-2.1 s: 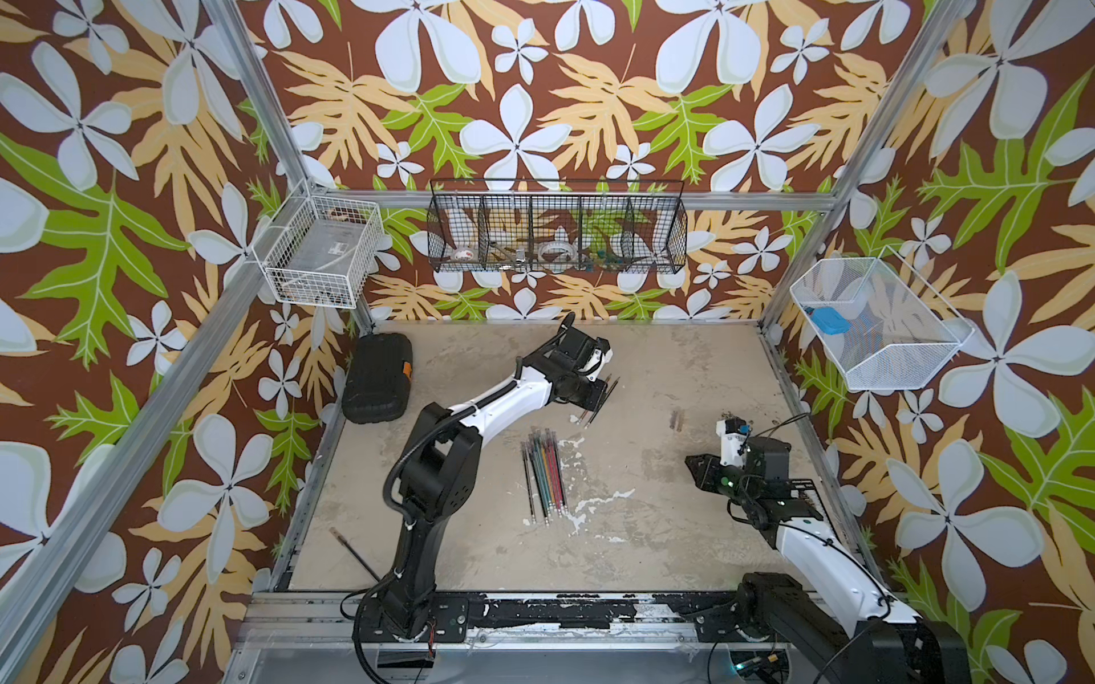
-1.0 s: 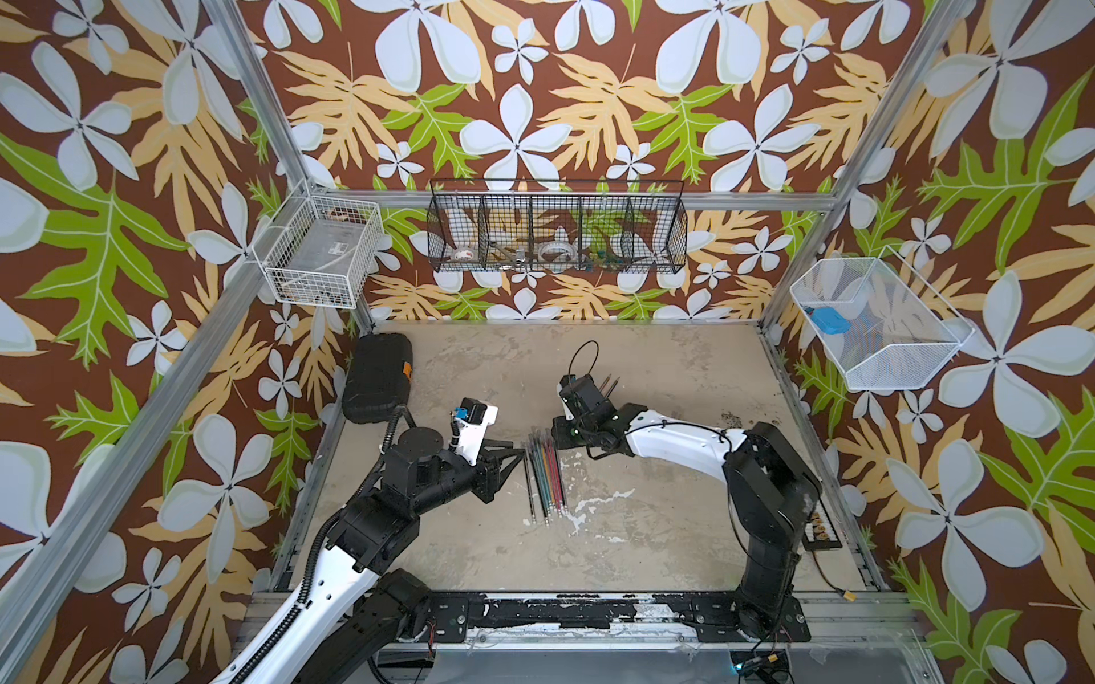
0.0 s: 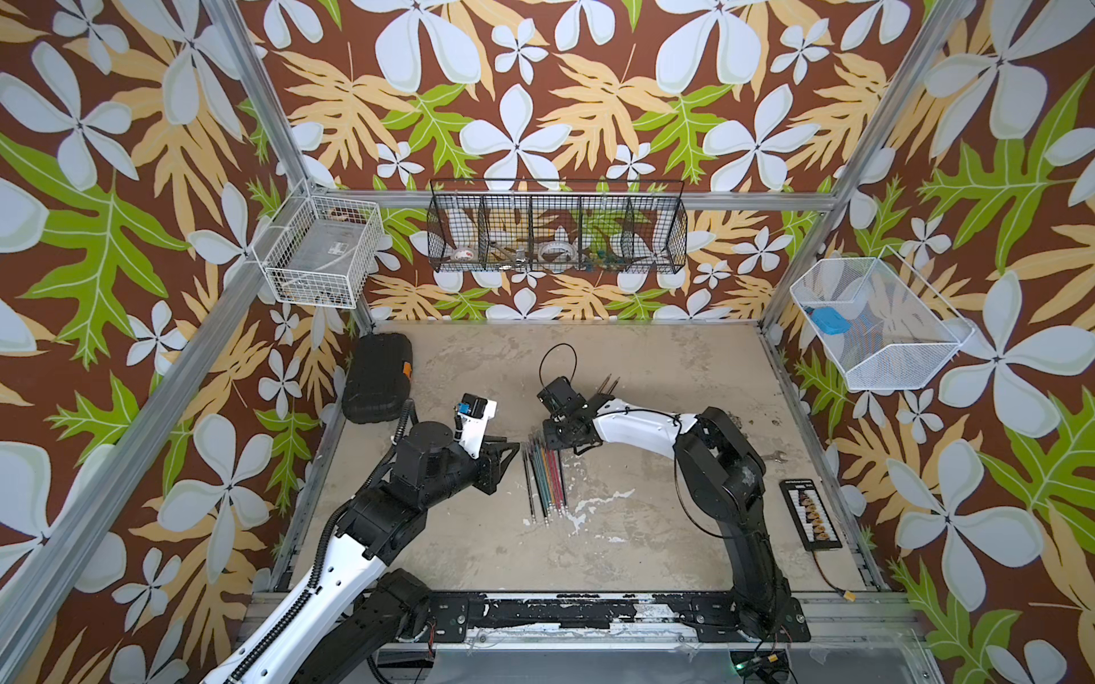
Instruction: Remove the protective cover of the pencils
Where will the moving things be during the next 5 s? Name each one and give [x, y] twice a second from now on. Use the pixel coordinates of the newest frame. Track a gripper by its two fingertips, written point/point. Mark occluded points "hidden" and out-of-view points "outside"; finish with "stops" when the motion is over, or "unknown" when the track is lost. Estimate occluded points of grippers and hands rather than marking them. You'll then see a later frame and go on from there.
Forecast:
dark blue pencil: [561, 472] [583, 477] [672, 455] [674, 445] [661, 434] [657, 424] stops
first clear pencil cap: hidden hidden [686, 416] [695, 408] [687, 398] [684, 396] [676, 394] [676, 396] [676, 398] [680, 394] [703, 369]
robot's left gripper: [507, 441]/[518, 446] [516, 443]/[528, 449] [618, 433]/[631, 441] [656, 432]/[668, 442] [653, 439]/[664, 449] [656, 447]/[657, 448] [641, 442]/[644, 444] stops
robot's right gripper: [553, 438]/[562, 437] [573, 438]/[574, 438] [685, 404]/[686, 404] [696, 397]/[697, 398] [689, 390]/[689, 391] [689, 385]/[690, 386] [685, 387]/[698, 397] [679, 392]/[684, 397] [676, 391]/[679, 395] [681, 388]/[681, 389] [707, 361]/[708, 362]

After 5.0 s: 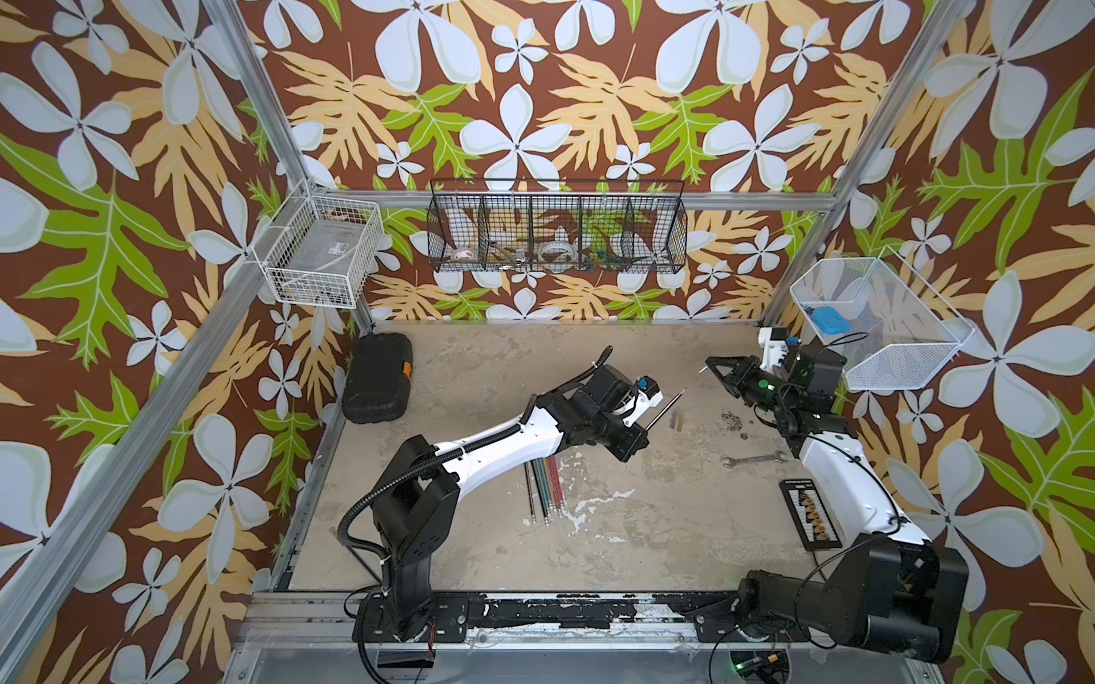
dark blue pencil: [654, 421] [654, 421] [654, 421] [654, 421] [652, 422] [650, 424] [629, 415] [609, 406] [592, 399] stops
first clear pencil cap: [703, 369] [705, 433] [689, 424] stops
robot's left gripper: [645, 443]/[647, 445] [645, 443]/[647, 445] [645, 444]/[647, 446] [644, 444]/[647, 446] [644, 444]/[647, 446] [640, 444]/[642, 446] [590, 416]/[592, 417] [577, 397]/[579, 398] [579, 403]/[581, 404] [581, 402]/[589, 406] [577, 390]/[585, 393]
robot's right gripper: [707, 361]/[708, 362] [706, 429]/[707, 430] [692, 421]/[693, 422] [687, 420]/[690, 422] [685, 422]/[690, 425] [682, 416]/[688, 421] [691, 417]/[698, 421] [695, 439]/[703, 442] stops

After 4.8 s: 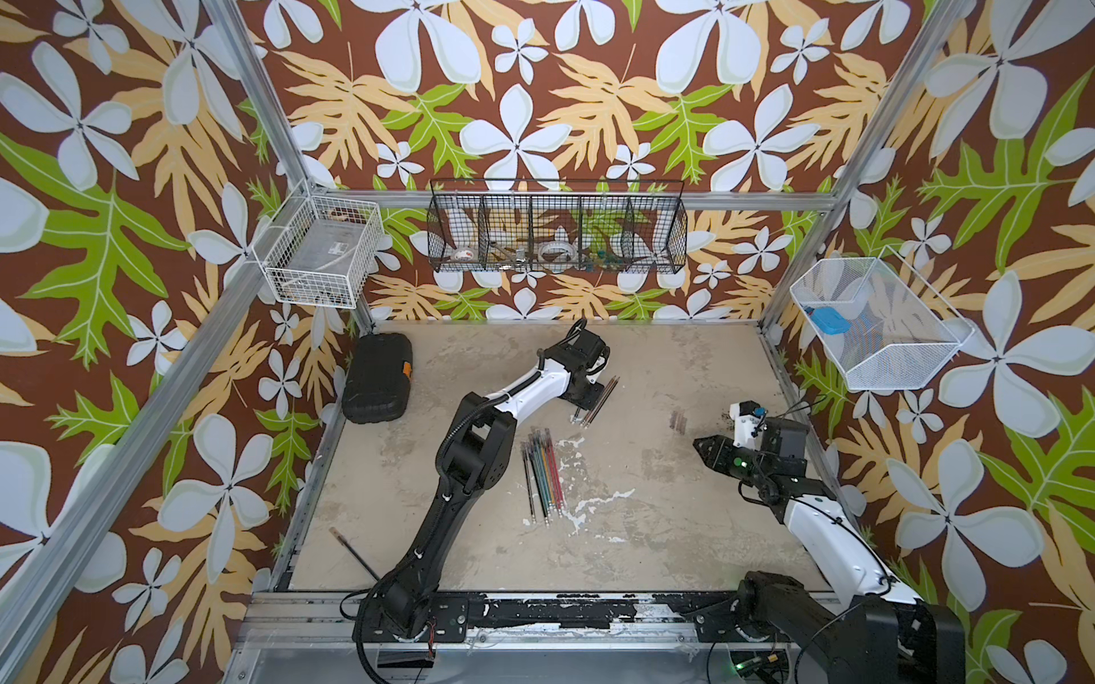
robot's left gripper: [585, 399]/[592, 402] [571, 384]/[578, 387] [575, 392]/[584, 396] [582, 395]/[592, 400] [585, 392]/[596, 397] [576, 381]/[588, 385] [537, 360]/[565, 370] [517, 346]/[558, 357] [504, 343]/[547, 348] stops
robot's right gripper: [695, 442]/[702, 445] [694, 443]/[702, 446] [694, 443]/[702, 446] [694, 443]/[702, 446] [694, 443]/[702, 446] [686, 446]/[694, 449] [596, 446]/[605, 445] [545, 434]/[553, 432] [546, 434]/[555, 432] [551, 435]/[558, 434] [557, 434]/[558, 434]

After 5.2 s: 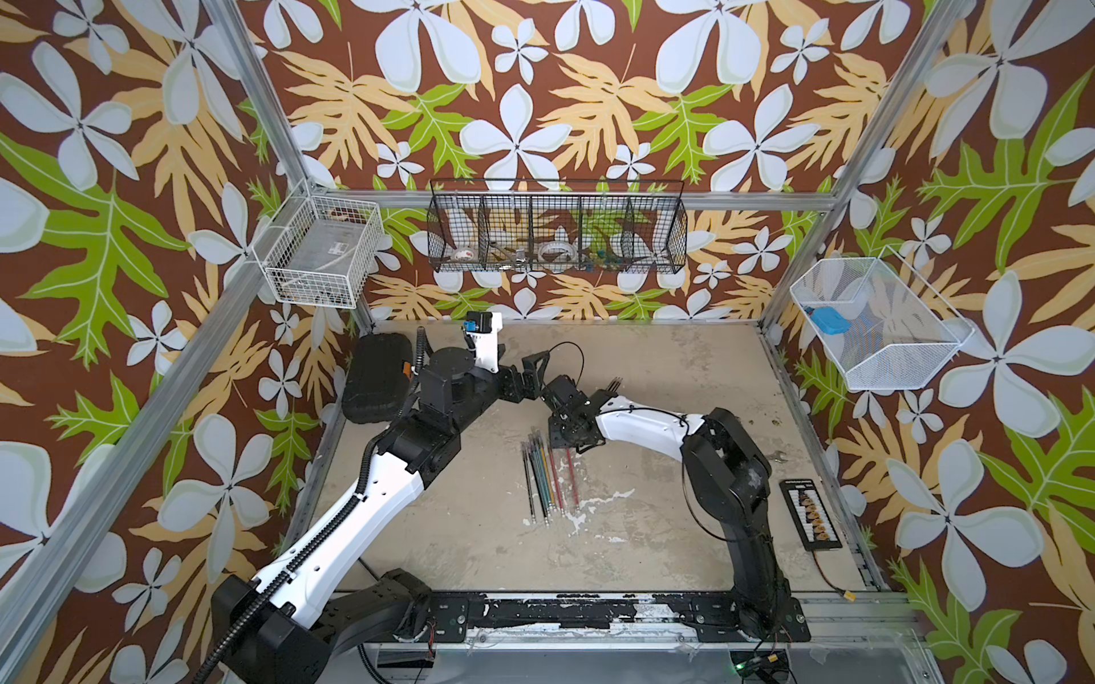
first red pencil: [571, 472] [642, 451] [638, 446] [630, 426] [626, 412] [631, 426] stops
second clear pencil cap: hidden [645, 416] [652, 409] [650, 390] [643, 386] [650, 404] [650, 407] [651, 405] [670, 411] [693, 425] [697, 430]
robot's left gripper: [505, 347]/[546, 353] [575, 388]/[605, 400] [611, 426]/[636, 439] [620, 432]/[632, 438] [624, 434]/[627, 435] [624, 447]/[626, 449] stops
robot's right gripper: [564, 436]/[565, 436] [645, 402]/[646, 402] [655, 397]/[656, 397] [653, 379]/[654, 380] [654, 361]/[669, 370] [658, 388]/[667, 393] [652, 401]/[657, 405] [652, 398]/[653, 399] [682, 382]/[683, 384] [706, 419]/[707, 420] [696, 429]/[698, 431]

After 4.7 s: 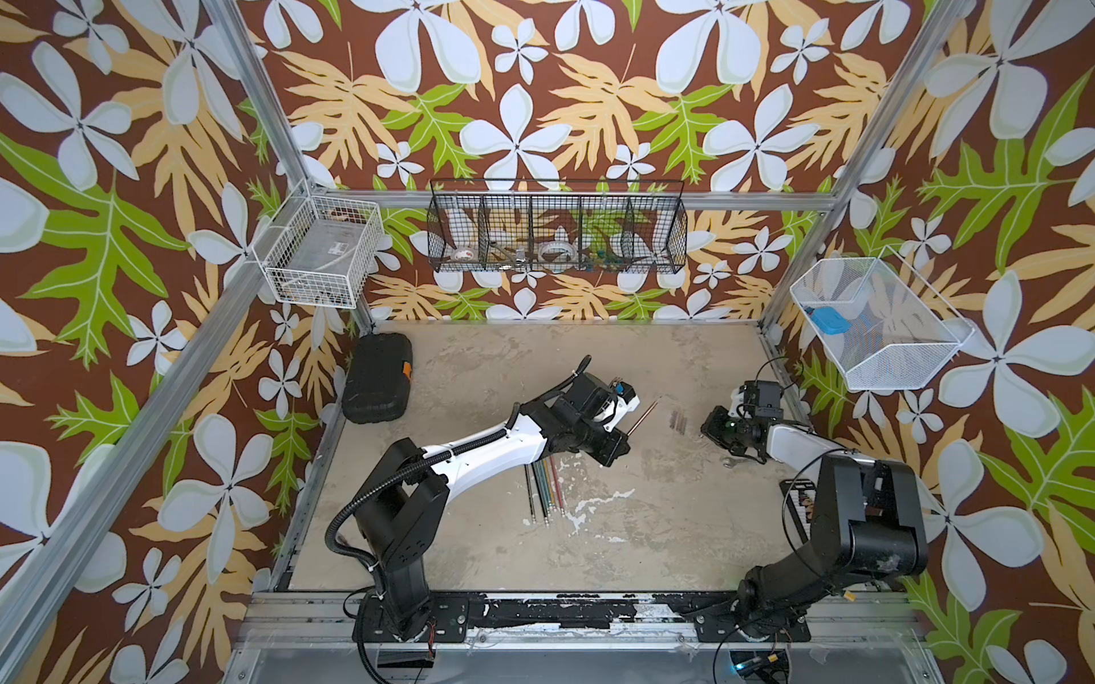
first red pencil: [633, 427] [633, 427] [633, 427] [625, 423] [595, 399] stops
robot's left gripper: [626, 449]/[629, 450] [627, 449]/[629, 450] [626, 449]/[629, 451] [620, 446]/[622, 447] [591, 418]/[594, 419] [589, 399]/[592, 401] [585, 403]/[588, 404] [582, 404]/[592, 409] [587, 396]/[593, 399] [578, 397]/[585, 400] [578, 400]/[585, 404]

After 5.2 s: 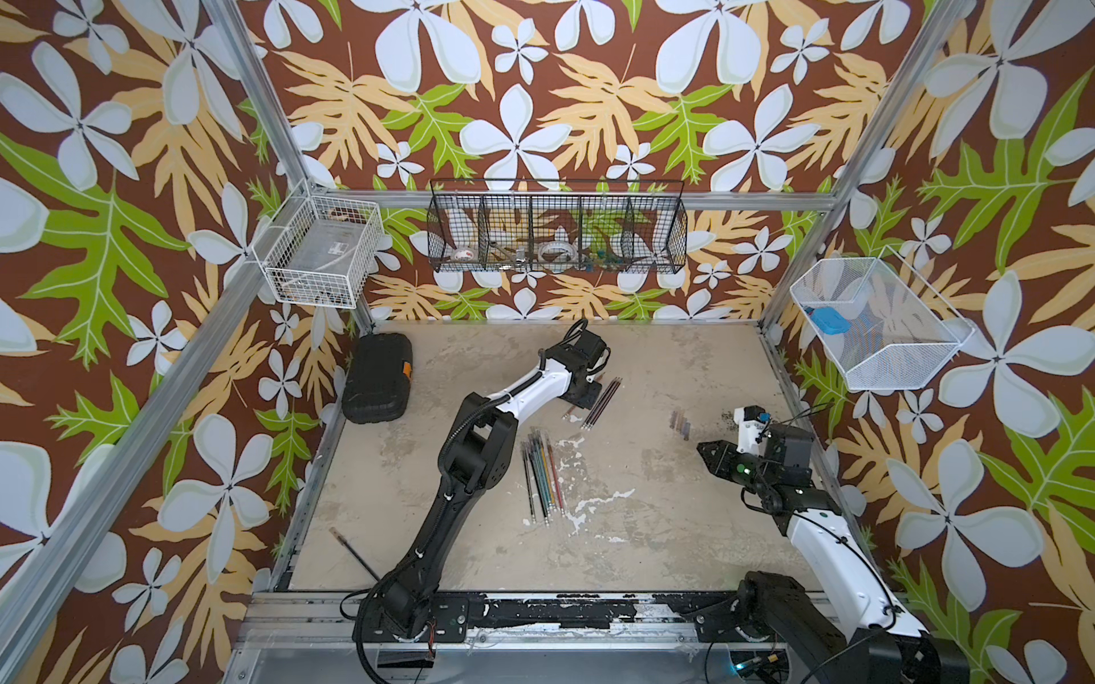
robot's left gripper: [580, 397]/[586, 400] [579, 394]/[580, 394] [573, 399]/[578, 402] [583, 403]/[588, 406] [585, 403]/[591, 406] [587, 404]/[594, 407] [564, 375]/[573, 376] [528, 336]/[537, 335] stops
robot's right gripper: [698, 446]/[705, 448] [698, 447]/[704, 449] [698, 447]/[704, 449] [698, 447]/[704, 450] [698, 447]/[704, 450] [698, 447]/[704, 450] [663, 448]/[669, 449] [560, 444]/[567, 442] [544, 437]/[552, 436] [549, 444]/[556, 442] [555, 442]/[556, 442]

